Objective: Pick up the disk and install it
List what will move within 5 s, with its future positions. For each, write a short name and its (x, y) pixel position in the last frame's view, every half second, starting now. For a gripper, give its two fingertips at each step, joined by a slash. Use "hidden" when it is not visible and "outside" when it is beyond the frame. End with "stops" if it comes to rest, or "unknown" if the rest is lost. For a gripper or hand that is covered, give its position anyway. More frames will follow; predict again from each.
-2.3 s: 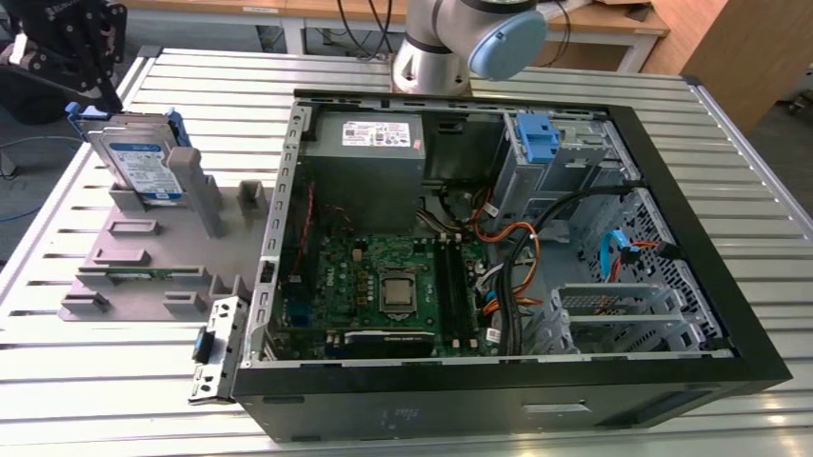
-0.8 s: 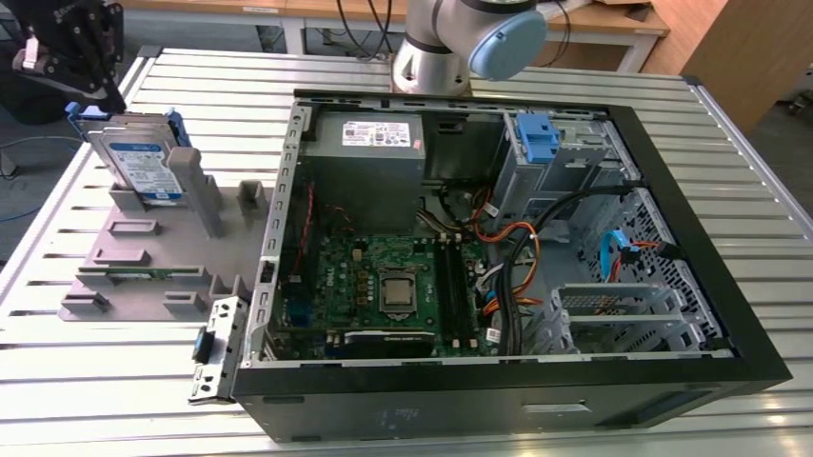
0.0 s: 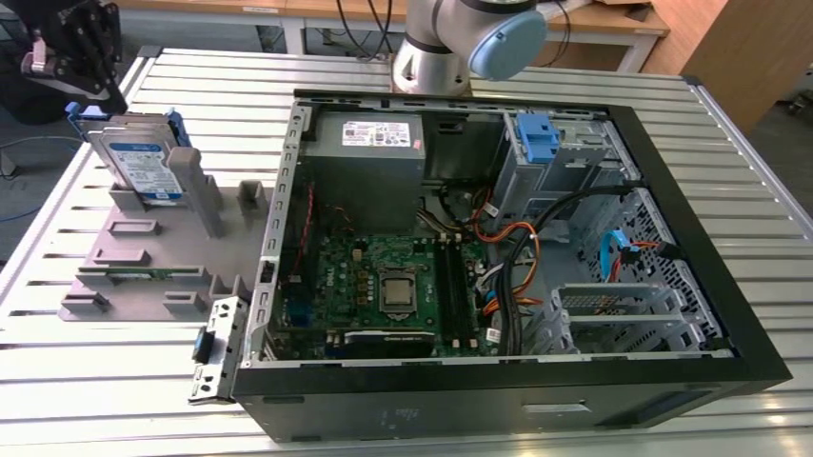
gripper: (120, 111)/(119, 111) (120, 110)/(120, 110) (122, 108)/(122, 108) (122, 108)/(122, 109) (122, 109)/(121, 109) (121, 108)/(121, 109) (122, 108)/(121, 109) (123, 106)/(120, 111) (124, 104)/(119, 113) (126, 98)/(115, 118) (129, 89)/(110, 122)

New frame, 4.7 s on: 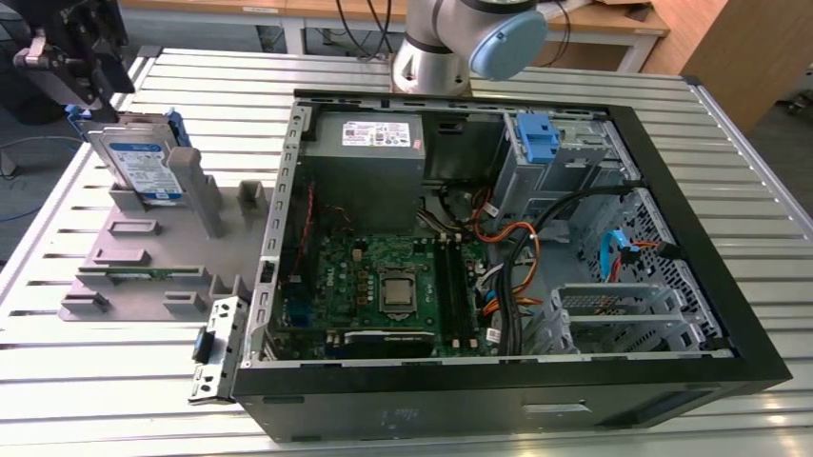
gripper: (127, 94)/(113, 120) (129, 89)/(110, 122) (129, 90)/(110, 123) (132, 93)/(112, 126) (136, 99)/(117, 132) (139, 104)/(120, 137) (139, 107)/(120, 140) stops

